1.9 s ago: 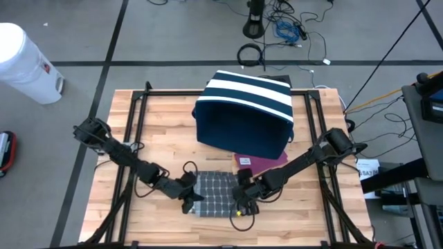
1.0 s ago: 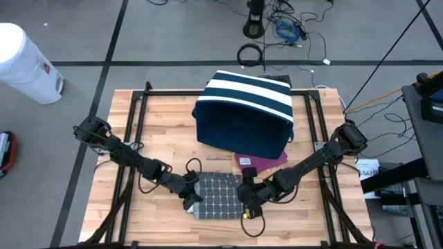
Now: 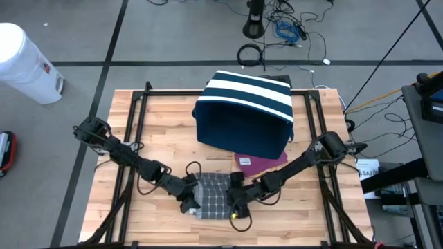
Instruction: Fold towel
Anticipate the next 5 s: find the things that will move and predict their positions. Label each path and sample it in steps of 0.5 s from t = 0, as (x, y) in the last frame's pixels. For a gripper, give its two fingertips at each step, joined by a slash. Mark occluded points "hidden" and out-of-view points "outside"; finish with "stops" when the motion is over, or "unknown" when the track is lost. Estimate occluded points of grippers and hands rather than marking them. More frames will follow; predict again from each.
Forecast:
grey checked towel: (221, 196) (228, 197) (231, 197) (231, 197) (231, 197) (229, 201) stops
robot's left gripper: (198, 201)/(200, 207) (199, 201)/(199, 208) (213, 194)/(209, 204) (217, 191)/(214, 201) (216, 190)/(214, 199) (213, 195)/(209, 204) (215, 189)/(211, 199) (207, 146)/(210, 155) (204, 139)/(208, 147) (200, 144)/(204, 152) (199, 146)/(203, 154)
robot's right gripper: (229, 203)/(227, 193) (244, 202)/(242, 191) (234, 202)/(233, 191) (226, 196)/(226, 185) (227, 187)/(228, 176) (249, 171)/(252, 160) (264, 163)/(269, 152) (277, 168)/(284, 159) (278, 165)/(285, 157) (278, 159)/(284, 153) (276, 159)/(282, 153)

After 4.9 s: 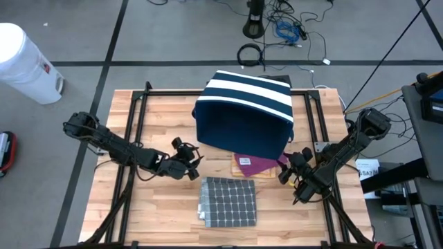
grey checked towel: (228, 202) (228, 202) (228, 202) (228, 202) (228, 202) (228, 202) (228, 206) (228, 214) stops
purple towel: (260, 157) (260, 157) (261, 158) (262, 160) (262, 160) (262, 160) (264, 165) (267, 177) (269, 187) stops
yellow towel: (254, 160) (254, 160) (256, 160) (256, 162) (256, 163) (256, 163) (258, 168) (262, 180) (263, 191) stops
navy striped fabric basket: (244, 115) (244, 115) (244, 115) (239, 120) (235, 125) (234, 129) (231, 131) (231, 132) (233, 133) (233, 133) (235, 128)
robot's left gripper: (200, 147)/(204, 155) (197, 142)/(202, 150) (187, 139)/(193, 146) (194, 141)/(200, 148) (194, 144)/(199, 153) (186, 144)/(192, 153) (184, 146)/(189, 155) (179, 133)/(186, 142) (178, 130)/(185, 140) (181, 169)/(182, 182) (200, 170)/(200, 181)
robot's right gripper: (277, 160)/(283, 154) (276, 157)/(283, 151) (281, 151)/(282, 150) (278, 154)/(278, 154) (279, 153)/(279, 153) (280, 152)/(280, 152) (280, 155)/(280, 155) (283, 149)/(284, 147) (284, 150)/(285, 144) (289, 189)/(286, 180) (272, 189)/(272, 180)

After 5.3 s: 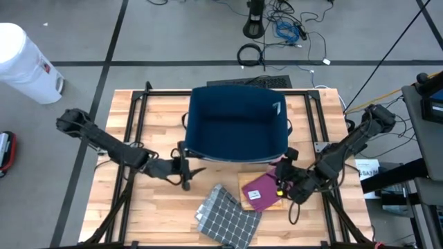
purple towel: (269, 187) (270, 189) (272, 190) (273, 192) (273, 192) (273, 191) (272, 189) (272, 177) (255, 187) (246, 190) (238, 198)
yellow towel: (263, 191) (264, 192) (266, 192) (267, 193) (267, 193) (266, 193) (266, 190) (267, 178) (252, 192) (244, 197) (234, 203)
robot's left gripper: (205, 158)/(206, 168) (208, 166)/(208, 178) (206, 162)/(207, 173) (207, 158)/(207, 174) (203, 166)/(202, 182) (197, 179)/(195, 196) (202, 183)/(200, 199) (206, 187)/(203, 202) (208, 183)/(206, 198) stops
robot's right gripper: (266, 174)/(268, 166) (268, 183)/(268, 174) (270, 204)/(269, 195) (266, 201)/(266, 192) (268, 203)/(267, 194) (271, 214)/(268, 204) (268, 211)/(266, 198) (270, 185)/(270, 184) (258, 196)/(258, 195) (251, 196)/(251, 195) (238, 210)/(239, 208)

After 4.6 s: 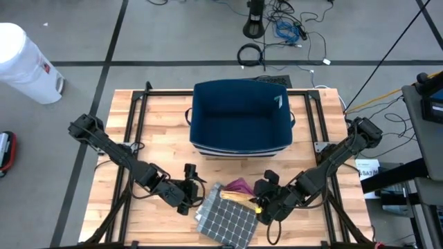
grey checked towel: (228, 216) (223, 217) (221, 218) (221, 219) (221, 218) (229, 200) (233, 195) stops
purple towel: (244, 190) (236, 200) (233, 211) (233, 214) (233, 214) (238, 195) (241, 189) (242, 188) stops
yellow towel: (243, 197) (232, 205) (227, 212) (226, 215) (227, 215) (234, 197) (237, 191) stops
robot's left gripper: (207, 182)/(205, 197) (208, 181)/(205, 196) (209, 178)/(207, 193) (209, 177)/(207, 192) (209, 177)/(207, 192) (210, 173)/(209, 188) (215, 173)/(213, 188) (227, 187)/(223, 202) (229, 189)/(225, 204) (231, 186)/(227, 201) (236, 186)/(233, 201)
robot's right gripper: (249, 198)/(249, 196) (236, 212)/(236, 210) (231, 226)/(231, 214) (232, 228)/(230, 214) (232, 230)/(230, 221) (240, 204)/(238, 198) (241, 196)/(239, 189) (260, 198)/(260, 190) (260, 190)/(261, 183) (260, 182)/(260, 182) (256, 184)/(256, 184)

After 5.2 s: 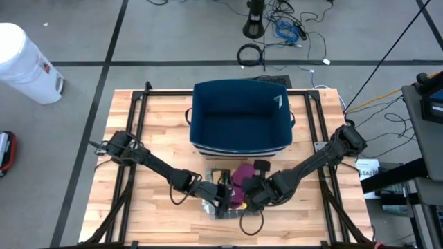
purple towel: (242, 185) (239, 183) (238, 180) (237, 178) (236, 176) (236, 172) (238, 168) (238, 171) (236, 176) (234, 186) (232, 196)
robot's left gripper: (243, 189)/(241, 204) (244, 174)/(247, 190) (239, 167)/(244, 181) (238, 168)/(243, 180) (239, 163)/(244, 175) (233, 160)/(237, 168) (231, 164)/(232, 167) (227, 173)/(227, 174) (224, 180)/(224, 180) (220, 192)/(220, 193) (218, 203)/(217, 206)
robot's right gripper: (250, 183)/(250, 183) (247, 175)/(247, 175) (245, 173)/(245, 173) (245, 173)/(245, 173) (240, 172)/(240, 172) (246, 171)/(246, 171) (255, 176)/(255, 176) (257, 178)/(257, 178) (255, 182)/(255, 182) (255, 199)/(254, 198) (257, 208)/(255, 198)

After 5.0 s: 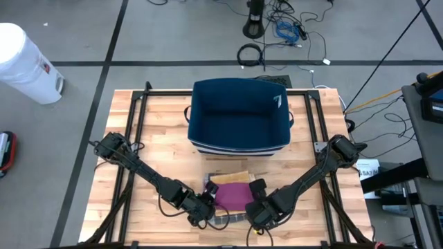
grey checked towel: (230, 198) (230, 198) (230, 198) (230, 197) (228, 192) (226, 186) (225, 183) (225, 181) (228, 179) (232, 179) (233, 180)
purple towel: (232, 196) (231, 196) (230, 196) (229, 195) (227, 190) (225, 185) (225, 182) (224, 179) (227, 177) (231, 176) (232, 178)
yellow towel: (232, 193) (232, 193) (232, 193) (231, 192) (229, 187) (227, 182) (227, 179) (227, 178) (229, 177) (233, 177) (233, 177)
robot's left gripper: (218, 203)/(217, 206) (222, 198)/(217, 208) (219, 207)/(211, 222) (223, 207)/(216, 223) (223, 208)/(217, 223) (226, 199)/(222, 215) (228, 187)/(226, 204) (223, 180)/(223, 195) (217, 177)/(218, 191) (215, 179)/(215, 185) (215, 181)/(215, 183)
robot's right gripper: (257, 208)/(255, 198) (250, 223)/(245, 212) (247, 223)/(242, 206) (245, 220)/(241, 203) (240, 210)/(239, 197) (236, 196)/(236, 193) (230, 196)/(230, 194) (228, 193)/(228, 191) (236, 191)/(236, 189) (238, 193)/(238, 192) (241, 195)/(241, 191)

